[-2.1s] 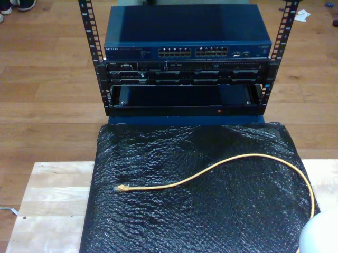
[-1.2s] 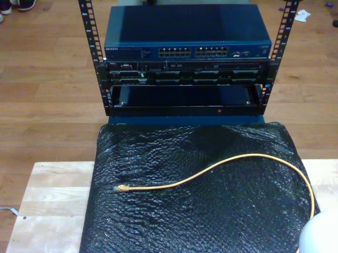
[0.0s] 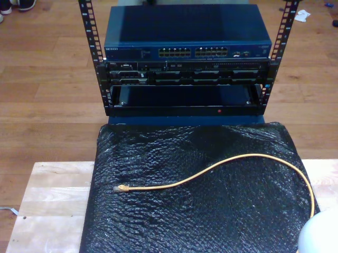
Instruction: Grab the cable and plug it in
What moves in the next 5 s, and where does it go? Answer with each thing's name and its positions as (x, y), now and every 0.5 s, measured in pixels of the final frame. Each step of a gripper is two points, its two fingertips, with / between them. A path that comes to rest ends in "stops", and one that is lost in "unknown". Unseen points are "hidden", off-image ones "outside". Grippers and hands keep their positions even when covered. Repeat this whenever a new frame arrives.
left gripper: outside outside outside outside outside (17, 246)/(5, 252) (37, 233)/(16, 252) (44, 234)/(21, 252) (44, 235)/(21, 252) (42, 235)/(19, 252) (40, 235)/(17, 252)
right gripper: outside outside outside outside outside outside outside (319, 53)/(323, 85) (275, 76)/(277, 107) (220, 104)/(220, 134) (165, 132)/(164, 161)

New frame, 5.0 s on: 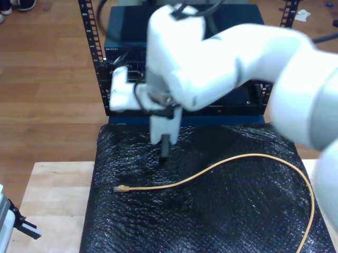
yellow ethernet cable: (243, 156) (243, 156) (243, 156) (243, 156) (243, 156) (244, 154) (255, 150) (275, 152) (291, 159) (296, 167) (294, 170)
left gripper: (40, 235)/(17, 252) (41, 236)/(18, 252) (42, 237)/(19, 252) (42, 237)/(19, 252) (42, 237)/(19, 252) (43, 237)/(20, 252) (43, 230)/(21, 252) (68, 201)/(54, 236) (111, 164)/(105, 204) (149, 133)/(145, 169) (196, 131)/(193, 169)
right gripper: (165, 132)/(164, 161) (143, 158)/(142, 185) (130, 175)/(128, 199) (128, 178)/(127, 200) (127, 182)/(127, 197) (129, 179)/(129, 186) (140, 164)/(140, 171) (169, 153)/(168, 162) (200, 149)/(199, 158) (223, 144)/(223, 154) (223, 141)/(222, 152)

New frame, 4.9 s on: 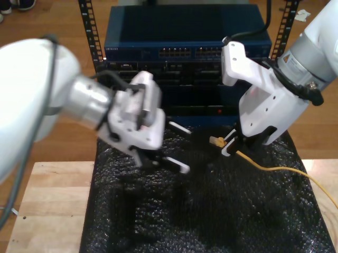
yellow ethernet cable: (295, 170) (292, 170) (292, 171) (292, 172) (292, 172) (292, 173) (283, 170) (273, 164) (269, 165) (265, 166) (261, 167)
left gripper: (191, 132)/(188, 170) (207, 128)/(206, 165) (212, 129)/(211, 160) (216, 134)/(215, 157) (215, 138)/(214, 154) (214, 142)/(213, 151) (198, 132)/(196, 140) (175, 122)/(173, 128) (167, 116)/(166, 121) (160, 110)/(158, 113) (154, 107)/(152, 108)
right gripper: (224, 142)/(223, 152) (220, 141)/(219, 152) (220, 143)/(219, 154) (220, 144)/(219, 156) (219, 144)/(219, 157) (219, 144)/(219, 158) (222, 118)/(227, 153) (230, 104)/(234, 140) (208, 94)/(215, 137) (186, 84)/(197, 134) (169, 78)/(181, 131)

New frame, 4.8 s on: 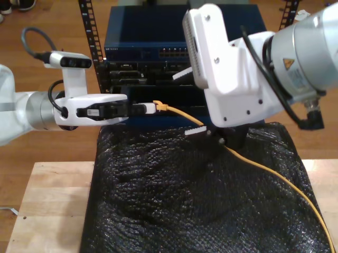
yellow ethernet cable: (263, 167) (258, 167) (254, 168) (253, 168) (251, 168) (252, 166) (256, 164) (255, 164) (273, 162) (290, 160) (307, 157)
left gripper: (155, 107)/(154, 109) (151, 106)/(150, 107) (148, 106)/(146, 107) (148, 105)/(146, 106) (147, 105)/(145, 106) (146, 105)/(145, 106) (143, 107)/(140, 106) (127, 108)/(119, 99) (124, 111)/(119, 111) (121, 114)/(119, 123) (118, 118)/(119, 135)
right gripper: (173, 77)/(185, 133) (163, 78)/(174, 128) (153, 80)/(162, 126) (149, 88)/(157, 123) (149, 92)/(154, 117) (148, 95)/(152, 115) (149, 99)/(151, 112) (149, 100)/(152, 113) (183, 108)/(185, 119) (217, 116)/(218, 126) (250, 124)/(251, 132)

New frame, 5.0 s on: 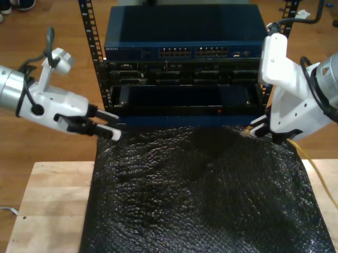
yellow ethernet cable: (307, 157) (310, 154) (309, 160) (304, 171) (301, 174) (301, 176) (302, 178) (299, 177) (296, 177) (290, 171) (292, 173)
left gripper: (118, 118)/(119, 135) (88, 136)/(84, 162) (49, 161)/(40, 194) outside outside outside outside outside outside outside outside
right gripper: (250, 124)/(251, 132) (260, 125)/(260, 132) (261, 127)/(262, 134) (254, 130)/(255, 138) (251, 132)/(252, 140) (252, 135)/(252, 142) (251, 136)/(251, 143) (243, 130)/(243, 138) (234, 125)/(235, 132) (214, 111)/(214, 118) (206, 110)/(206, 117)

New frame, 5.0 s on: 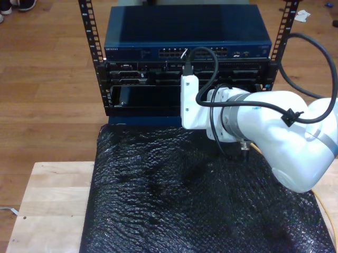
yellow ethernet cable: (292, 173) (290, 171) (288, 168) (282, 161) (277, 145) (288, 147) (294, 150) (297, 155) (299, 158) (300, 154) (298, 145)
right gripper: (206, 110)/(206, 117) (198, 118)/(200, 125) (192, 121)/(194, 129) (187, 117)/(189, 124) (187, 88)/(190, 96) (195, 80)/(197, 87) (203, 75)/(204, 82) (211, 74)/(211, 80) (218, 72)/(217, 78) (224, 64)/(223, 69) (227, 53)/(226, 59)

